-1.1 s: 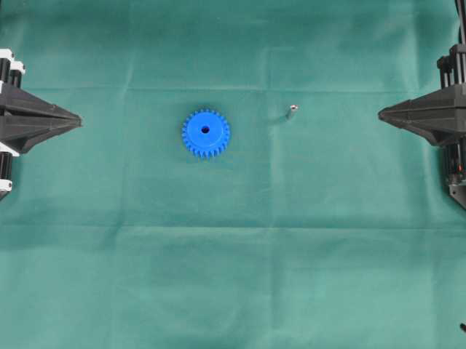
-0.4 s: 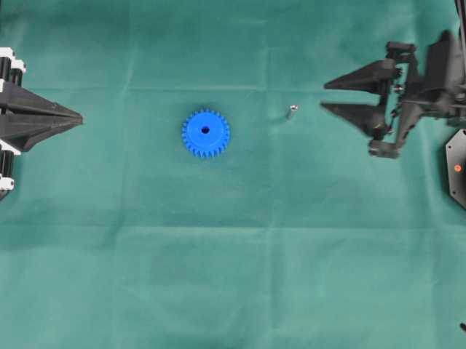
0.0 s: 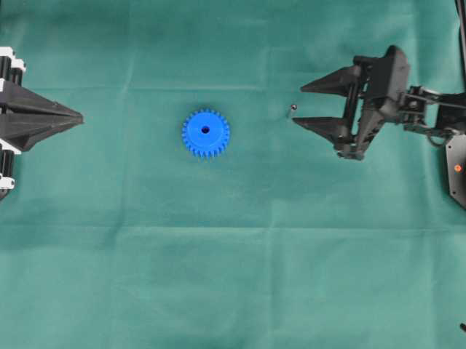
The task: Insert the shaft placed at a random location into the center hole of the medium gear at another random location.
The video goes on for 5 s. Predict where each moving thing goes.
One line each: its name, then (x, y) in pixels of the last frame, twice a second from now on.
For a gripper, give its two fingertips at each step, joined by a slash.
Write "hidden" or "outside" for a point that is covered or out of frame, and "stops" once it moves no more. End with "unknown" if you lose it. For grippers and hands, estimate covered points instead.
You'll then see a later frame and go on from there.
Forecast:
small metal shaft: (292, 112) (292, 112) (292, 111) (293, 104) (293, 97) (262, 99) (222, 104) (204, 108) (204, 108) (202, 116) (202, 121)
robot's right gripper: (292, 120)/(300, 86) (281, 121)/(289, 90) (286, 109)/(287, 103) (284, 104)/(285, 98) (287, 93)/(288, 86) (263, 98)/(264, 92) (210, 103)/(211, 97) (193, 107)/(194, 101) (192, 107)/(194, 101) (192, 114)/(193, 108) (192, 121)/(193, 115)

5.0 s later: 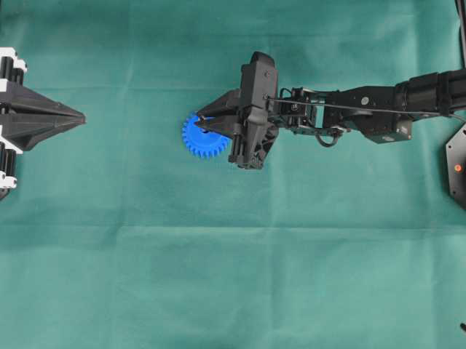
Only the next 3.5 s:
robot's right gripper: (192, 121)/(193, 114) (192, 121)/(193, 115) (191, 115)/(192, 108) (193, 120)/(194, 114) (193, 124)/(194, 118) (194, 128)/(195, 122) (193, 128)/(194, 122) (191, 145)/(197, 105)

